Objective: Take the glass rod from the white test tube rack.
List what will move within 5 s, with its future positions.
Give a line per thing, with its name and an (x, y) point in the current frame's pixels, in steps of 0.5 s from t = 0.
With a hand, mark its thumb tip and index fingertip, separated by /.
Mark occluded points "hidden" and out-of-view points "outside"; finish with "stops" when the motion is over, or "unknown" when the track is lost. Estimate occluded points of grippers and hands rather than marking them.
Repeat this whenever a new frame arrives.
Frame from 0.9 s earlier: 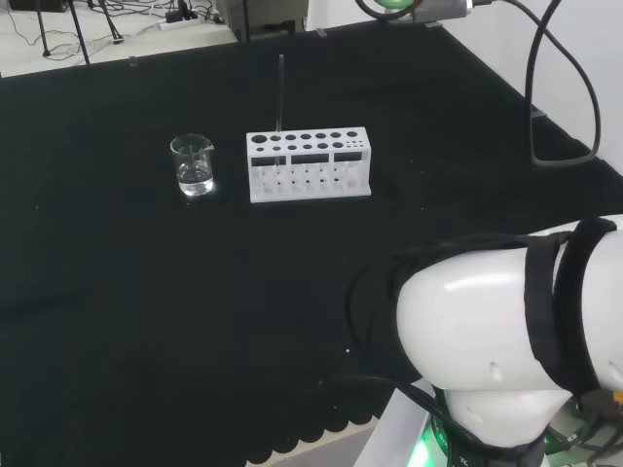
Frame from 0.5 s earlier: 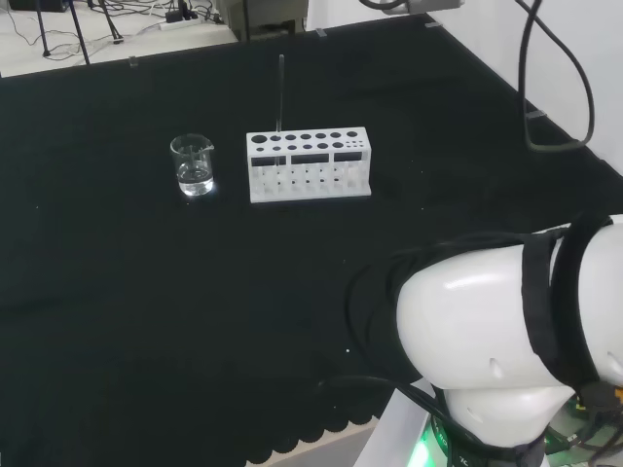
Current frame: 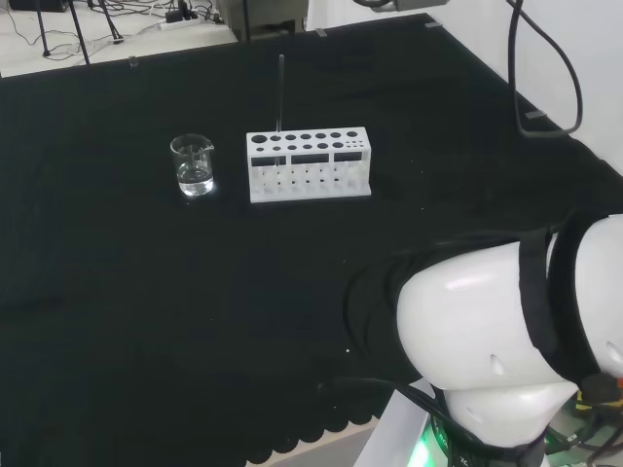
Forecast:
white robot hand: outside outside outside outside (280, 11)/(273, 0) (277, 27)/(268, 0) (273, 44)/(263, 5) (272, 60)/(263, 19) (274, 71)/(267, 37) (276, 74)/(271, 47) (276, 74)/(273, 53)

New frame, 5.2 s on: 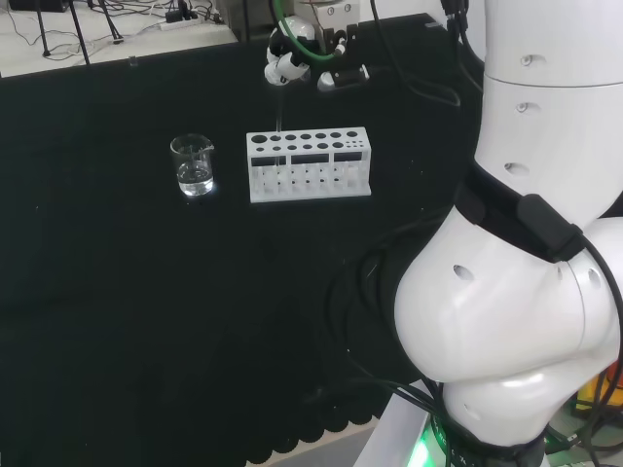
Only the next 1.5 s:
clear glass rod: (279, 121) (279, 121) (278, 118) (276, 101)
white robot hand: (274, 75)/(272, 56) (278, 76)/(274, 67) (275, 73)/(270, 66) (273, 54)/(266, 46)

